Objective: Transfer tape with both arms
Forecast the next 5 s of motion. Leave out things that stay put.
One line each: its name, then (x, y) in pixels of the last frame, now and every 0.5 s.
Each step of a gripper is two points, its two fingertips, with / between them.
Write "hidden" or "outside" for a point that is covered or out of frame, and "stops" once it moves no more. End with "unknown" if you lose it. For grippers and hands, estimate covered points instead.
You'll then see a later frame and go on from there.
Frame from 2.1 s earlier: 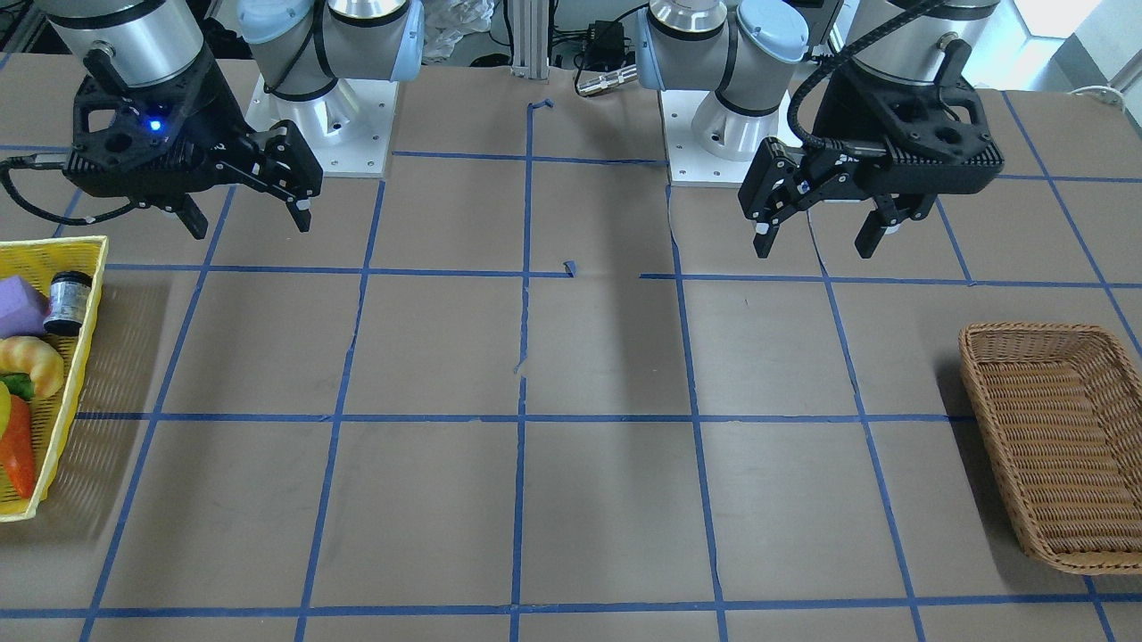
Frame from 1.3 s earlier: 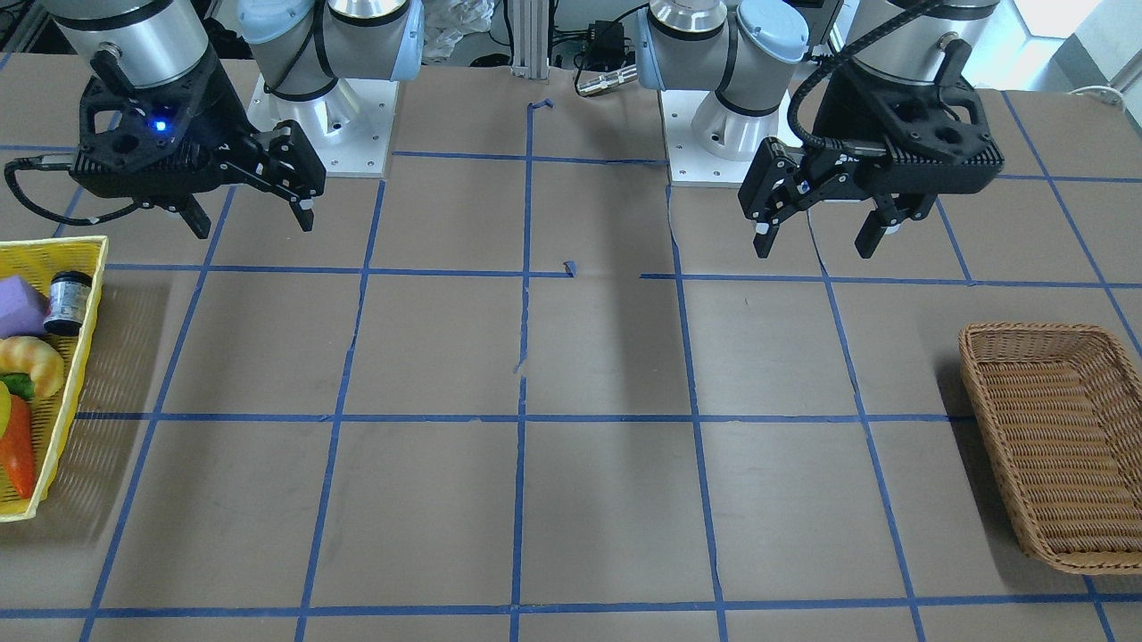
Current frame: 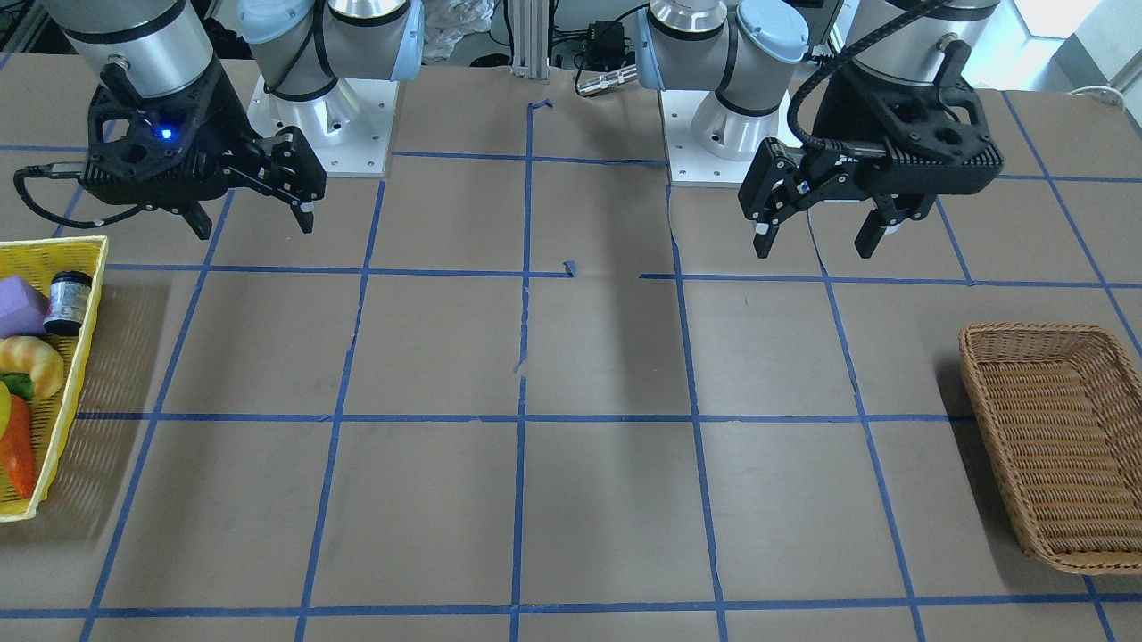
yellow tape roll: (2, 410) (2, 410) (2, 410) (2, 410) (2, 410) (2, 410) (2, 410) (2, 410) (3, 409) (32, 410) (112, 419)
robot's right gripper: (306, 227)/(213, 232) (305, 227)/(212, 232) (305, 227)/(212, 232) (293, 230)/(198, 232) (238, 259)/(142, 255) (89, 281)/outside outside outside (2, 385)/outside outside outside

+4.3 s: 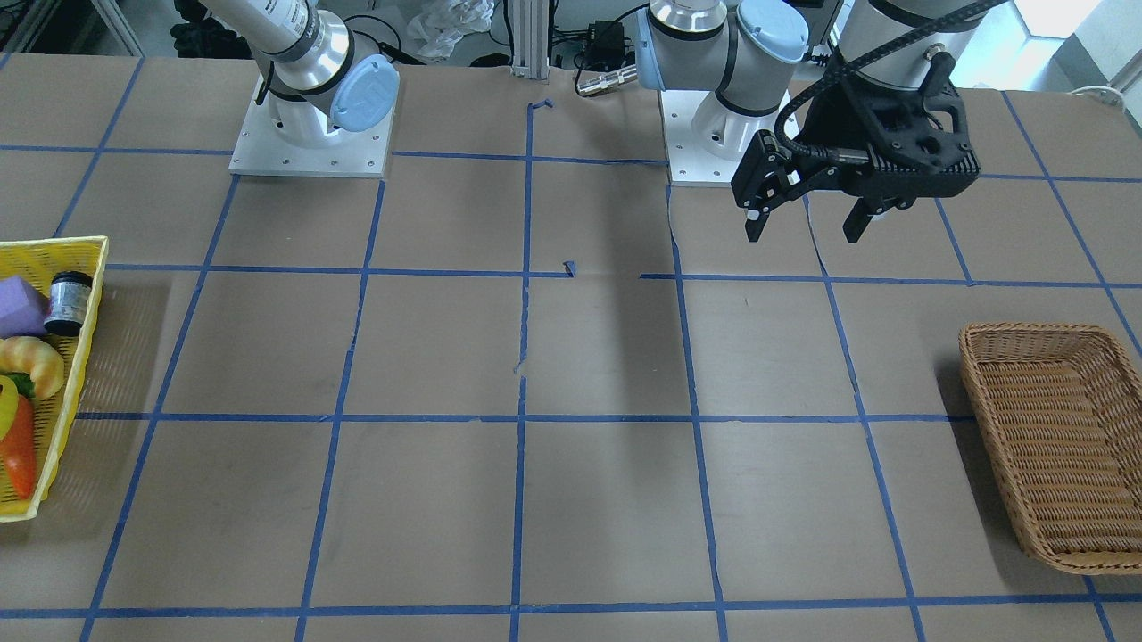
yellow tape roll: (4, 407) (83, 416) (163, 425) (281, 453) (411, 491) (496, 515) (507, 515) (516, 515) stops
robot's left gripper: (843, 237)/(753, 236) (843, 236)/(753, 236) (843, 236)/(754, 236) (843, 236)/(754, 236) (843, 234)/(754, 234) (843, 233)/(754, 233) (843, 234)/(754, 234) (843, 238)/(755, 239) (823, 328)/(738, 333) (712, 432)/(631, 435) (614, 490)/(539, 487)
robot's right gripper: outside outside (94, 385)/(74, 385) (335, 449)/(317, 445) (462, 493)/(446, 487) (539, 529)/(524, 521) (557, 529)/(541, 521) (568, 518)/(507, 494) (420, 470)/(337, 449) (311, 352)/(224, 338) (317, 306)/(230, 294)

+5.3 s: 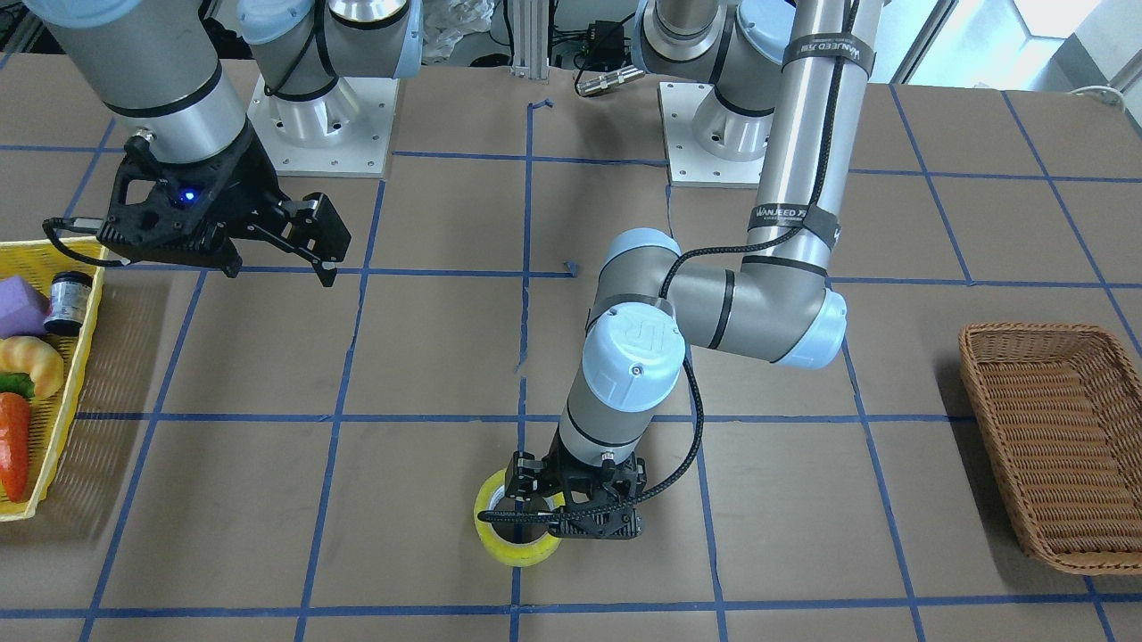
yellow tape roll: (521, 515) (521, 515) (541, 503) (647, 483) (827, 464) (1007, 444) (1104, 438) (1092, 450) (1079, 461) stops
robot's left gripper: (596, 506)/(528, 503) (578, 513)/(531, 513) (569, 507)/(553, 507) (722, 471)/(705, 472) (1006, 424)/(989, 424) outside outside/(1131, 451) (1140, 461)/(1115, 457) (1140, 433)/(1058, 419) (954, 333)/(859, 324) (820, 236)/(729, 235)
robot's right gripper: (328, 279)/(241, 271) (327, 265)/(241, 256) (326, 257)/(240, 248) (326, 251)/(240, 242) (324, 250)/(238, 242) (315, 249)/(226, 242) (314, 247)/(225, 240) (316, 234)/(227, 229) (316, 224)/(227, 222) stops

